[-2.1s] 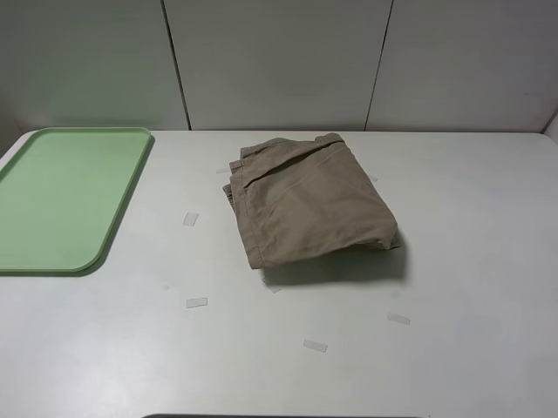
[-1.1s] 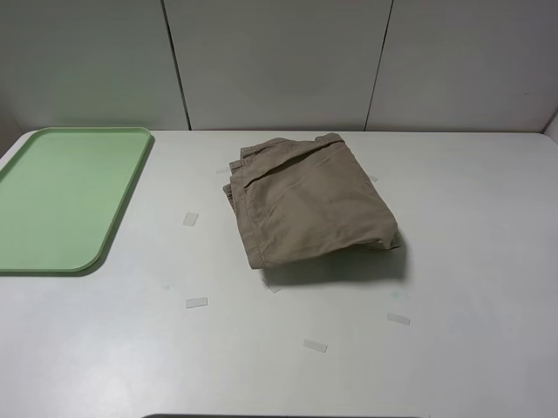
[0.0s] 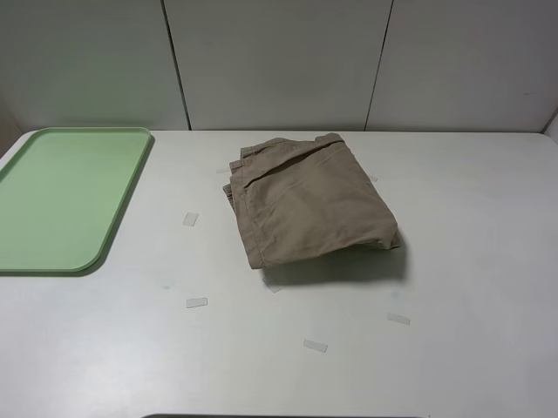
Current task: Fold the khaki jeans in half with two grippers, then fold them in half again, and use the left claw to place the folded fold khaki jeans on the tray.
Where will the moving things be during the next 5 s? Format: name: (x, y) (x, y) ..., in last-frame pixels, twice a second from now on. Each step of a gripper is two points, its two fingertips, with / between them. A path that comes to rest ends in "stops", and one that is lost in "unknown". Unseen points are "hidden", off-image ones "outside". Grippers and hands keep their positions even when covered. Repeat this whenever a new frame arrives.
khaki jeans: (310, 199) (310, 199) (310, 199) (310, 199) (310, 199) (310, 199) (310, 199) (313, 199) (316, 199) (292, 198) (220, 193)
left gripper: outside outside (165, 136)/(121, 156) (185, 167)/(145, 187) (206, 191)/(171, 212) (240, 187)/(207, 207) (262, 189)/(238, 210) (265, 193)/(248, 208) (268, 198)/(258, 207) (246, 194)/(240, 198) (179, 176)/(174, 178)

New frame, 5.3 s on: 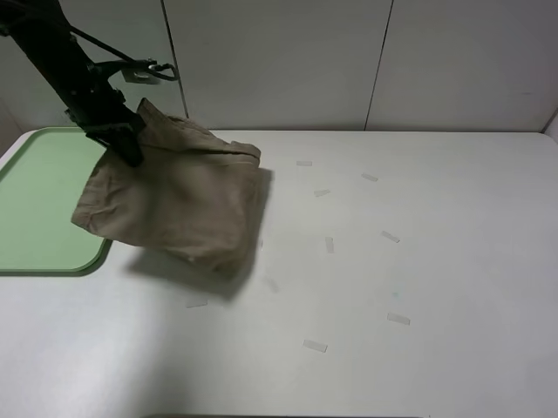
khaki jeans: (174, 190) (119, 182) (89, 172) (74, 172) (64, 177) (58, 181) (52, 184) (50, 190) stops
left gripper: (137, 165)/(132, 165) (84, 142)/(78, 144) (56, 127)/(51, 129) (32, 135)/(27, 137) (12, 149)/(7, 151) (9, 154)/(4, 157) (6, 159)/(1, 162) (6, 163)/(0, 164) (7, 142)/(1, 143) (6, 147)/(0, 148) (4, 156)/(0, 159)

